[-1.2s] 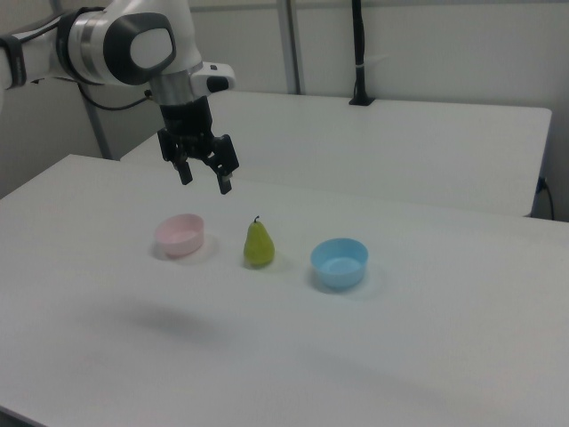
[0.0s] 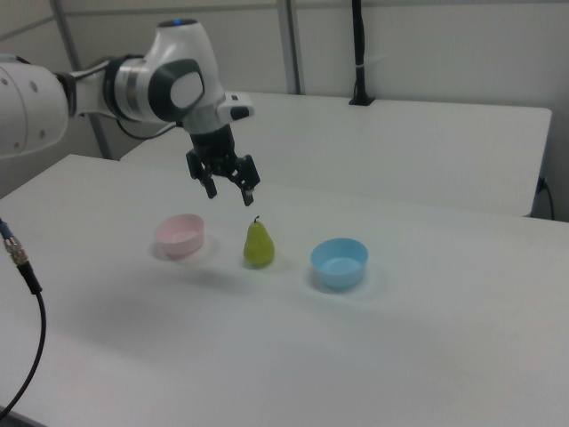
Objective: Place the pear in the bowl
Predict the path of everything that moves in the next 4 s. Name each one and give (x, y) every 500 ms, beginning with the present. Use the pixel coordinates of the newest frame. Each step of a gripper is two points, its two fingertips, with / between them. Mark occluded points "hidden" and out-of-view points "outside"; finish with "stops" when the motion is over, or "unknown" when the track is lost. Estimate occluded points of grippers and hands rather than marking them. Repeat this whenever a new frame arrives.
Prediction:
green pear: (259, 245) (259, 232) (259, 220) (253, 203) (229, 175) (182, 193) (174, 221) (173, 227) (173, 227)
gripper: (249, 204)/(216, 197) (271, 236)/(238, 232) (274, 255)/(248, 253) (270, 208)/(244, 206) (241, 187)/(216, 184) (188, 198)/(163, 197) (186, 233)/(162, 233) (193, 206)/(162, 203) (214, 182)/(180, 172)

